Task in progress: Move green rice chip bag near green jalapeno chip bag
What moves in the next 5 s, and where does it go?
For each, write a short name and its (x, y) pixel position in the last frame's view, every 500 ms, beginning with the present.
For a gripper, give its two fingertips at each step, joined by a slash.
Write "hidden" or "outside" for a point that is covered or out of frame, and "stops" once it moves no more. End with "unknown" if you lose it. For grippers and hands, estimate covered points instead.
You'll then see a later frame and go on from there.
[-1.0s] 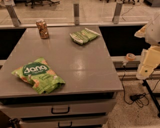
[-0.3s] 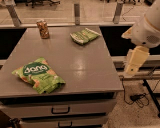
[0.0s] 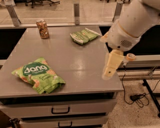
green Dang rice chip bag: (39, 75) (39, 75) (39, 75) (39, 75) (39, 75) (42, 74) (52, 69) (62, 64) (68, 61) (76, 56) (90, 49)
robot gripper: (106, 78)/(100, 40) (84, 84)/(78, 47) (79, 89)/(74, 50) (65, 97)/(63, 59) (55, 97)/(57, 64) (51, 92)/(56, 65) (60, 82)/(65, 62) (69, 71)/(74, 58) (74, 66)/(78, 55) (80, 61)/(85, 50) (92, 52)/(97, 42)

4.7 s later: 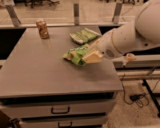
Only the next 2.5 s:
green Dang rice chip bag: (78, 55) (95, 46) (99, 43) (94, 43) (91, 43) (90, 44)
green jalapeno chip bag: (84, 36) (84, 36) (84, 36) (82, 35) (80, 34) (80, 33)
robot gripper: (82, 59)/(87, 49) (97, 48)/(102, 39) (100, 45)/(104, 37) (95, 46)/(99, 39) (92, 48)/(96, 41) (91, 49)/(94, 43)

